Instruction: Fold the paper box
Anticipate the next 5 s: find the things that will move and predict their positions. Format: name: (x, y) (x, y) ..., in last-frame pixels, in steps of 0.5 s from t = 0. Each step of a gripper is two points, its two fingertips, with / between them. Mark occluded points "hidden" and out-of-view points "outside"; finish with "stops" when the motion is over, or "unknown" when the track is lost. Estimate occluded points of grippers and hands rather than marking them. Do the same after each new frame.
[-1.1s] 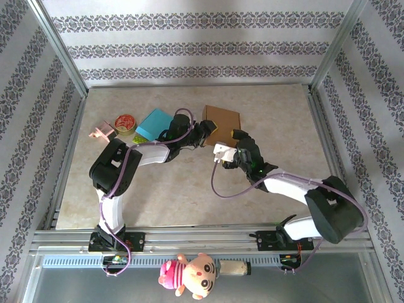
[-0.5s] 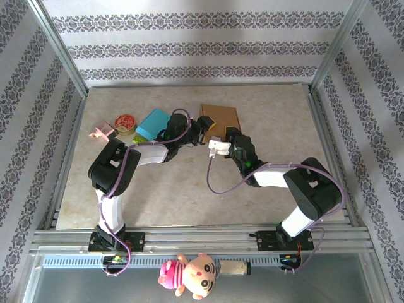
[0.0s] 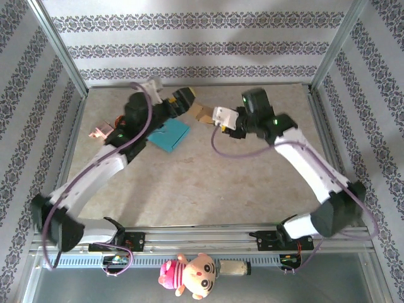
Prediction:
brown cardboard box: (205, 114) (207, 126) (210, 138) (213, 151) stops
robot's left gripper: (177, 100)/(193, 93) (153, 120)/(176, 120) (161, 128)/(182, 134) (174, 129)/(190, 135) (182, 133)/(191, 136) (191, 136)/(191, 136) (191, 136)/(191, 136) (191, 136)/(191, 136) (191, 137)/(191, 137) (191, 138)/(191, 138) (192, 141)/(192, 141)
robot's right gripper: (223, 127)/(224, 120) (220, 151)/(221, 145) (218, 147)/(222, 133) (236, 149)/(248, 143) (235, 141)/(237, 140) (233, 141)/(233, 141) (232, 138)/(232, 138) (231, 138)/(231, 138) (231, 140)/(231, 140) stops

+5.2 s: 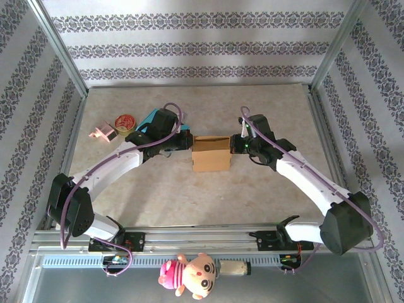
brown cardboard box: (211, 153) (211, 153) (211, 153) (211, 155) (213, 155) (213, 159) (213, 158) (213, 158) (214, 163) (216, 174) (216, 174)
robot's left gripper: (192, 141)/(192, 141) (193, 141)/(193, 141) (193, 141)/(193, 141) (193, 143)/(193, 143) (195, 149)/(195, 149) (189, 157)/(196, 156) (184, 155)/(194, 153) (186, 146)/(195, 140) (193, 153)/(194, 152) (180, 184)/(194, 180) (130, 148)/(153, 144)
robot's right gripper: (232, 143)/(232, 143) (231, 143)/(231, 143) (232, 143)/(232, 143) (232, 145)/(232, 145) (234, 147)/(234, 147) (231, 158)/(243, 158) (233, 149)/(245, 153) (233, 145)/(241, 149) (233, 156)/(236, 157) (238, 180)/(256, 186) (270, 142)/(291, 150)

